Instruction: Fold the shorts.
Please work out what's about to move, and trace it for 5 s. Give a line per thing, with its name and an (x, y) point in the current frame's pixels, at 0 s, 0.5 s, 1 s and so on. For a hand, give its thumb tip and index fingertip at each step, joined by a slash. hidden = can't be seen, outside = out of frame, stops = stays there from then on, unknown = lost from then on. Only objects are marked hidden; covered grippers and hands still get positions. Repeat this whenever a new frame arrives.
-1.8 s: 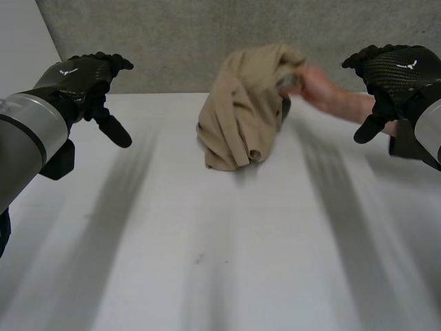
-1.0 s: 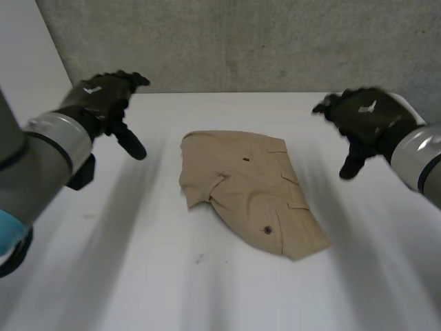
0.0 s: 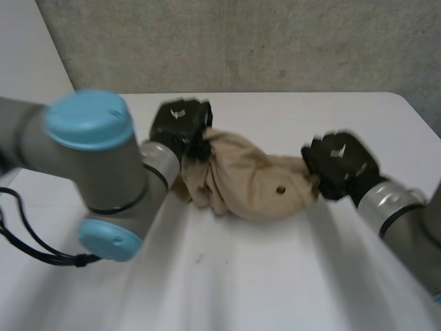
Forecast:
khaki shorts: (243, 177) (236, 191) (216, 209) (216, 209) (224, 198) (231, 188) (239, 187) (240, 206) (238, 208) (236, 205) (231, 201)
left black-gloved robot hand: (205, 153)/(209, 128) (203, 157)/(203, 124) (172, 170)/(168, 121) (205, 250)/(210, 181) (169, 194)/(174, 140) (133, 138)/(139, 100) (117, 114)/(122, 92) (151, 163)/(149, 122) (176, 211)/(181, 156) (182, 218)/(193, 164) (171, 183)/(179, 125)
right black-gloved robot hand: (325, 193)/(311, 174) (336, 119)/(320, 99) (291, 160)/(275, 103) (304, 200)/(280, 145) (332, 164)/(310, 119) (360, 128)/(339, 94) (362, 111)/(345, 89) (318, 151)/(302, 112) (317, 192)/(297, 139) (319, 214)/(296, 160) (322, 216)/(297, 159)

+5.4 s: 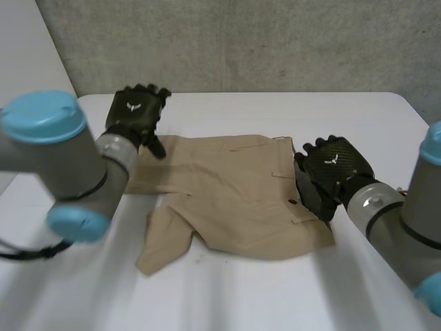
khaki shorts: (227, 197) (223, 194) (220, 190) (219, 186) (220, 185) (221, 190) (221, 198) (217, 200) stops
left black-gloved robot hand: (162, 156)/(169, 94) (166, 253)/(178, 196) (159, 271)/(169, 220) (152, 247)/(159, 202) (149, 230)/(154, 200) (141, 220)/(148, 203) (133, 226)/(147, 199) (144, 258)/(164, 214) (157, 292)/(172, 253) (145, 273)/(154, 242) (139, 259)/(144, 241)
right black-gloved robot hand: (325, 218)/(298, 159) (328, 255)/(293, 203) (325, 249)/(298, 211) (320, 221)/(306, 199) (321, 217)/(311, 198) (330, 221)/(320, 205) (334, 222)/(324, 207) (323, 211)/(315, 194) (321, 212)/(312, 195) (316, 216)/(308, 199) (314, 218)/(306, 201)

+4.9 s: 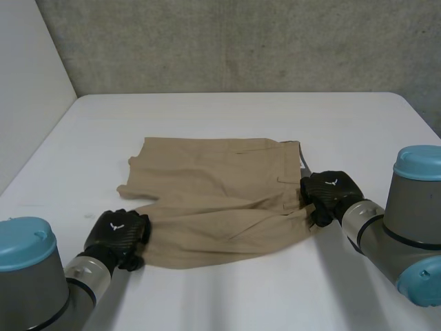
khaki shorts: (215, 201) (222, 199) (233, 207) (230, 160) (216, 69) (229, 131) (248, 231) (246, 236) (244, 241) (243, 241) (239, 237)
left black-gloved robot hand: (139, 263)/(145, 241) (135, 246)/(138, 234) (124, 242)/(127, 231) (108, 175)/(112, 162) (90, 61)/(94, 45) (111, 162)/(115, 148) (141, 317)/(146, 305) (151, 262)/(162, 241) (161, 208)/(178, 177) (149, 199)/(155, 182) (129, 208)/(147, 169)
right black-gloved robot hand: (314, 218)/(306, 201) (332, 225)/(318, 205) (364, 239)/(343, 216) (364, 180)/(347, 154) (342, 69)/(335, 44) (356, 148)/(340, 122) (380, 274)/(349, 246) (374, 274)/(344, 246) (369, 274)/(338, 245) (365, 269)/(338, 241) (355, 247)/(335, 228)

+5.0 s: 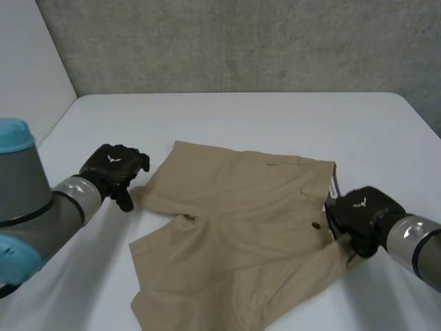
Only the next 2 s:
khaki shorts: (239, 237) (236, 229) (236, 227) (236, 222) (239, 211)
left black-gloved robot hand: (129, 208)/(147, 169) (157, 311)/(178, 277) (176, 330)/(198, 299) (179, 322)/(190, 294) (150, 253)/(156, 238)
right black-gloved robot hand: (355, 247)/(335, 228) (327, 212)/(317, 194) (318, 205)/(308, 188) (320, 205)/(310, 188) (376, 243)/(357, 222)

